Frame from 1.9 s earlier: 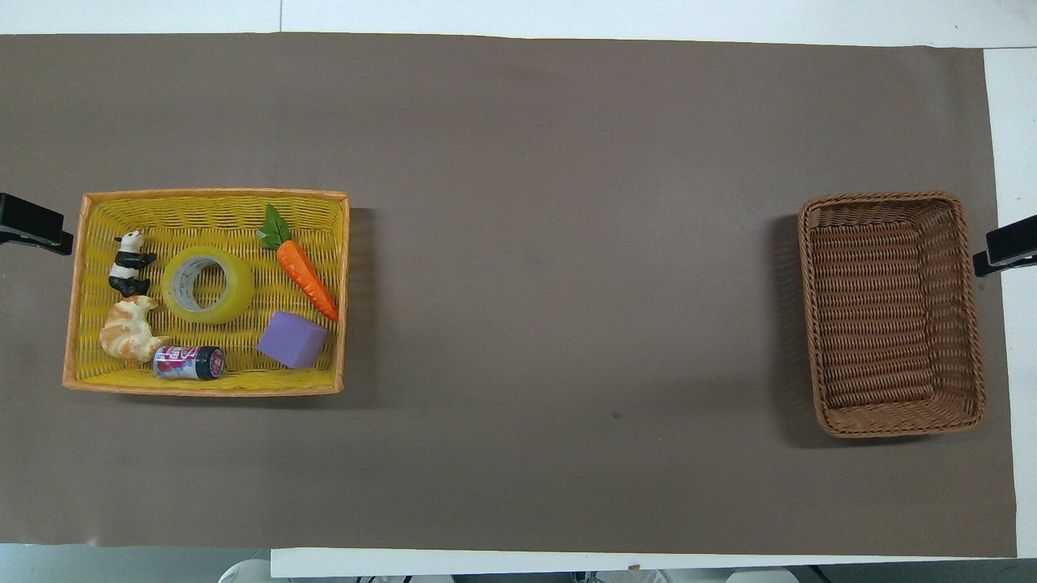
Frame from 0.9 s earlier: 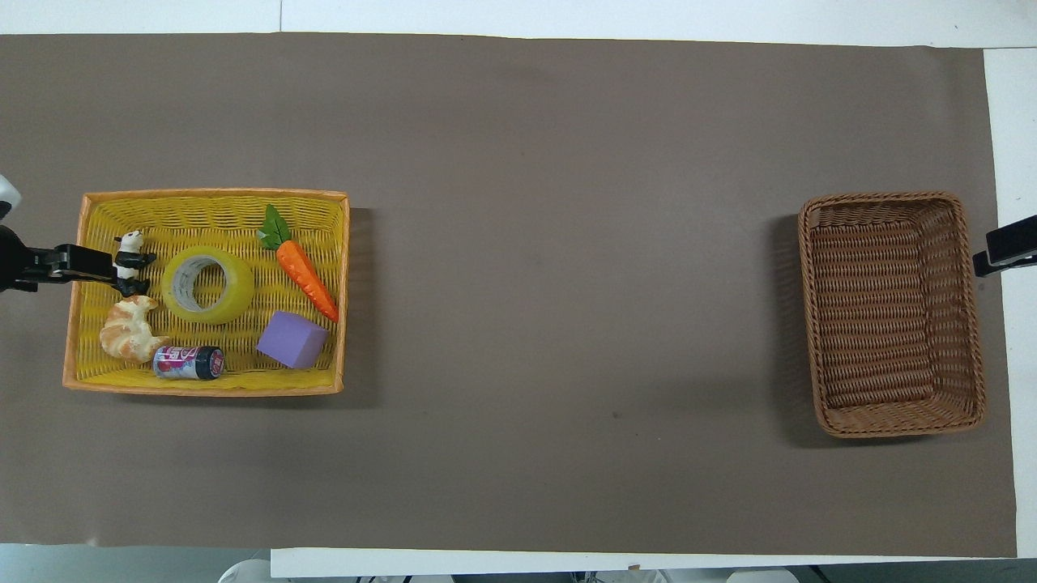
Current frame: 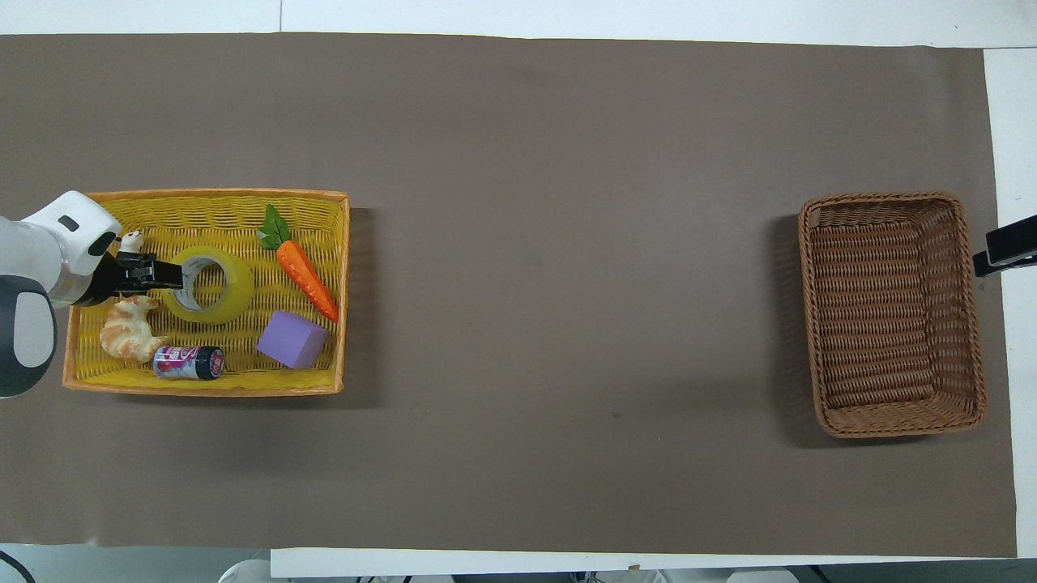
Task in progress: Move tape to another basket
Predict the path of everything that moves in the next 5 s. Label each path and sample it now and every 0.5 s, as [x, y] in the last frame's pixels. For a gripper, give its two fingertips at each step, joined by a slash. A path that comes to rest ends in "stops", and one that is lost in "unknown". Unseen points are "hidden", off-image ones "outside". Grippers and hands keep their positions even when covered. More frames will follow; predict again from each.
yellow tape roll: [207, 285] [207, 285] [207, 285] [202, 273] [252, 237] [410, 258] [460, 254] [458, 247] [452, 246] [447, 244] [439, 240]
robot's left gripper: [173, 280]/[114, 288] [198, 288]/[146, 296] [204, 294]/[166, 300] [192, 290]/[178, 293] [217, 239]/[204, 243] [413, 274]/[398, 278] [442, 259]/[427, 264] [436, 258]/[421, 263] [431, 256]/[416, 260] [425, 255]/[411, 260] [418, 253]/[403, 258]
robot's right gripper: outside/[980, 266] outside/[980, 266] outside/[980, 266] outside/[980, 266] outside/[980, 266] outside/[980, 266] outside/[980, 266] outside/[971, 287] [836, 247]/[789, 242] [607, 236]/[570, 211] [563, 241]/[537, 211]

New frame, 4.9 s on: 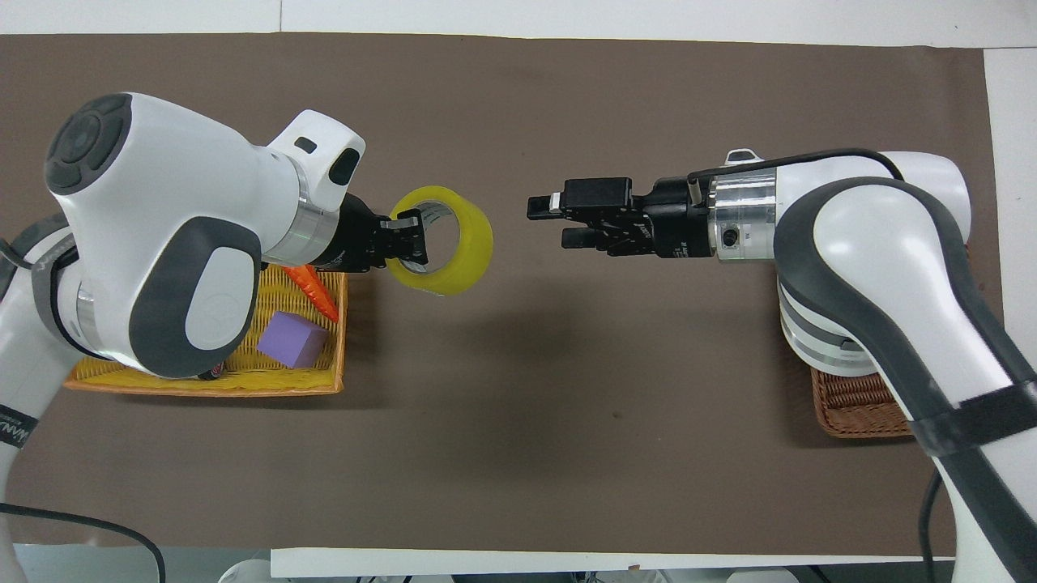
yellow tape roll: [439, 240] [439, 241] [439, 241] [439, 242] [437, 244] [439, 240] [524, 216] [712, 241] [898, 328] [896, 340] [894, 337]
robot's left gripper: [418, 252]/[403, 257] [418, 253]/[403, 258] [418, 254]/[403, 259] [417, 254]/[402, 259] [416, 257]/[401, 262] [414, 252]/[391, 260] [287, 207]/[215, 235] [72, 220]/outside [38, 224]/outside [23, 227]/outside [43, 225]/outside
robot's right gripper: [570, 239]/[543, 211] [518, 256]/[486, 228] [504, 263]/[469, 238] [488, 268]/[454, 247] [477, 267]/[456, 254] [479, 265]/[458, 252] [551, 235]/[537, 220] [757, 266]/[755, 255] [918, 344]/[921, 342] [911, 350]/[913, 349] [912, 346]/[910, 346]

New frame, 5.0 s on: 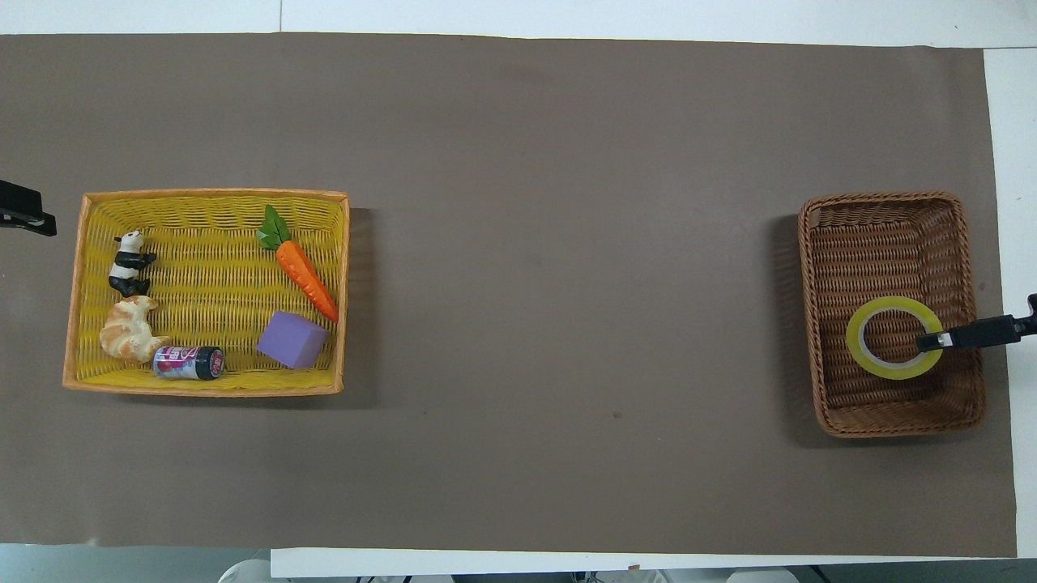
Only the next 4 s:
yellow tape roll: [894, 337] [882, 339] [873, 338] [875, 330] stops
robot's left gripper: [43, 225]/outside [53, 226]/outside [53, 225]/outside [81, 214]/outside [94, 209]/[7, 219] [104, 212]/[18, 221] [119, 218]/[34, 224] [108, 218]/[23, 226] [108, 218]/[23, 226]
robot's right gripper: [912, 346]/[910, 346] [892, 346]/[889, 346] [887, 347]/[886, 348] [891, 322]/[883, 329] [946, 301]/[918, 317] [991, 282]/[945, 299] outside/[973, 295] outside/[998, 254] outside/[1008, 248]

